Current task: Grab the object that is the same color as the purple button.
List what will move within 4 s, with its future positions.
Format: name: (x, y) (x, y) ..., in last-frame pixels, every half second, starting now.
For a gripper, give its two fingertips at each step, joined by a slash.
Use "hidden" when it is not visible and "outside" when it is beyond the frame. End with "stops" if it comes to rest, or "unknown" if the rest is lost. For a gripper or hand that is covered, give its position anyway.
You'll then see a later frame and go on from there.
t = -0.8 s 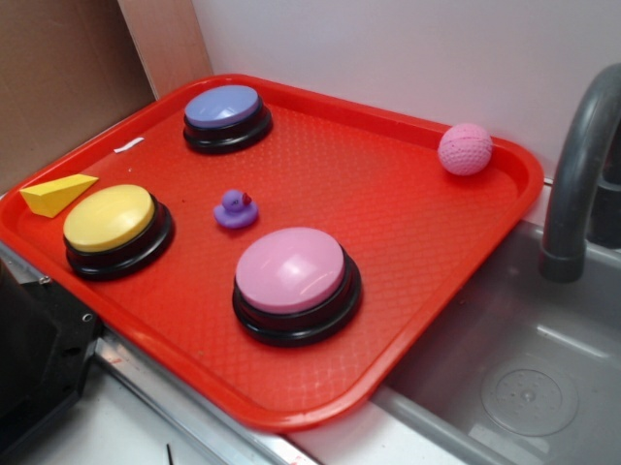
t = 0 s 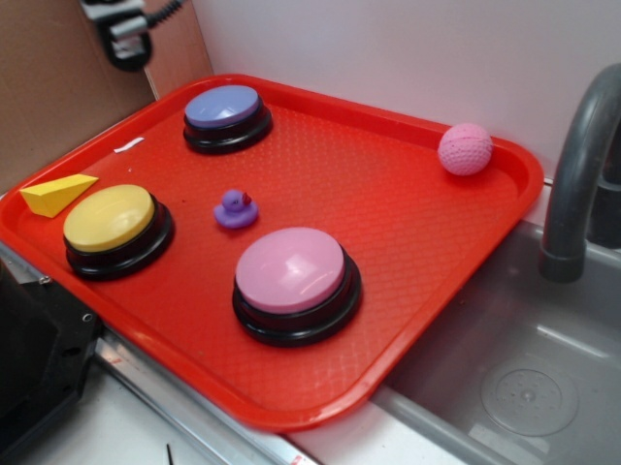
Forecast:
robot's right gripper: (134, 27)/(156, 59) (216, 127)/(209, 173) (223, 160)/(219, 209) (253, 190)/(248, 238) (259, 199)/(254, 241) (237, 199)/(234, 230) (243, 82)/(261, 106) (229, 22)/(262, 35) outside

